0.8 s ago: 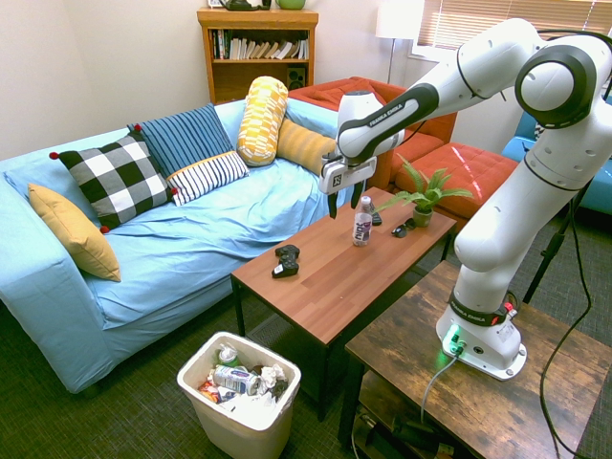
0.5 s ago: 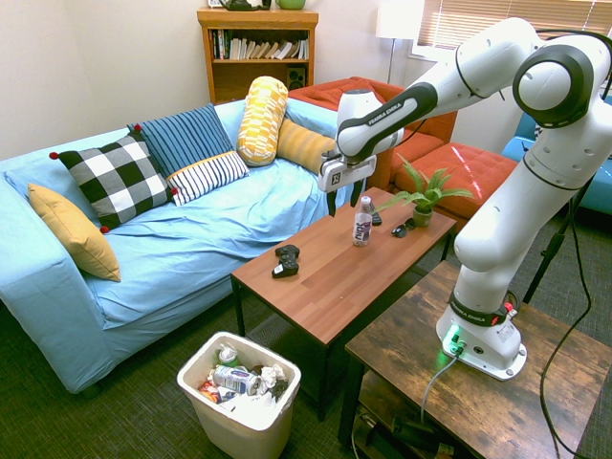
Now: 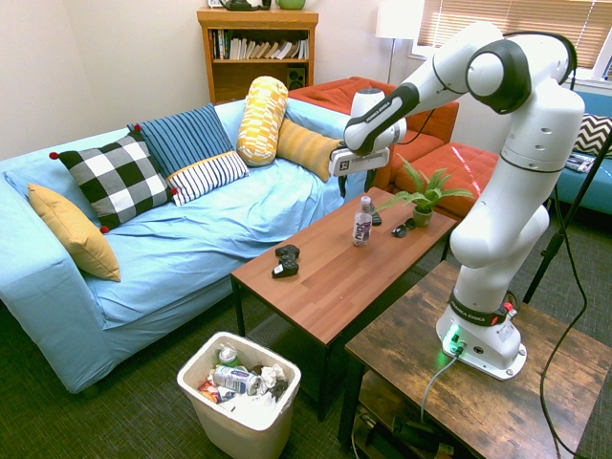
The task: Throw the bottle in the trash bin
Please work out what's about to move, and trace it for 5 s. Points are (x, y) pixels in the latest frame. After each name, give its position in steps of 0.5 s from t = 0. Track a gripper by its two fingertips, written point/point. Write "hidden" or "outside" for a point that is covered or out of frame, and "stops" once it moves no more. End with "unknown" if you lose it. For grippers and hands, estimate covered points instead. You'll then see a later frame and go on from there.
clear plastic water bottle: (362, 223) (362, 223) (362, 223) (362, 223) (362, 223) (355, 224) (321, 237) (286, 250) (257, 276) (247, 329) (234, 341)
robot gripper: (343, 197)/(366, 191) (352, 196)/(375, 192) (354, 204)/(376, 200) (355, 208)/(375, 205) (356, 209)/(373, 206) (352, 212)/(362, 210) (317, 226)/(328, 222) (283, 240)/(295, 233) (252, 267)/(265, 259) (238, 323)/(250, 313) (231, 329)/(246, 314)

